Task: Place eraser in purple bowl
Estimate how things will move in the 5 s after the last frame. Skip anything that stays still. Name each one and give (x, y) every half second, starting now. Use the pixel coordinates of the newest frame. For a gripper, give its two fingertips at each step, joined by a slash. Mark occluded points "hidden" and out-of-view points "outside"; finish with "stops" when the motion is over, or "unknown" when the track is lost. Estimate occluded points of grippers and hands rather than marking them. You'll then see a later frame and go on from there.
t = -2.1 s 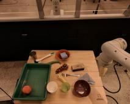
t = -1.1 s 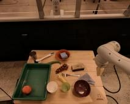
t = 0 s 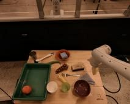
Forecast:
robot's right gripper: (94, 74)/(88, 62) (92, 74)/(86, 62) (90, 73)/(84, 62) (88, 73)/(82, 62) (86, 73)/(80, 62) (84, 73)/(78, 62) (83, 73)/(77, 63) (83, 74)/(77, 63) (83, 74)/(76, 64) (81, 72)/(77, 66) (80, 70)/(79, 69)

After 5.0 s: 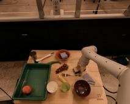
wooden eraser with black felt: (79, 69) (80, 70) (81, 71) (81, 71) (81, 73) (82, 74) (82, 77) (83, 80) (82, 81) (81, 81) (82, 85)
purple bowl: (82, 88) (82, 88) (82, 88) (82, 88) (82, 89) (82, 89) (83, 91) (85, 95) (85, 96) stops
robot's right gripper: (80, 70)/(79, 69) (81, 69)/(80, 68) (82, 69)/(81, 68) (82, 70)/(82, 69) (83, 72)/(82, 71) (83, 74)/(82, 74) (83, 77)/(83, 76) (84, 79)/(83, 79) (83, 80)/(82, 79) (82, 80)/(81, 79) (83, 84)/(82, 84)

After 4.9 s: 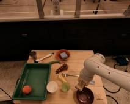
wooden eraser with black felt: (82, 84) (85, 89) (86, 92) (86, 93) (86, 95) stops
robot's right gripper: (83, 83)/(82, 83) (85, 88)/(84, 87) (90, 93)/(81, 89) (95, 96)/(79, 88) (96, 96)/(79, 88) (96, 95)/(80, 87) stops

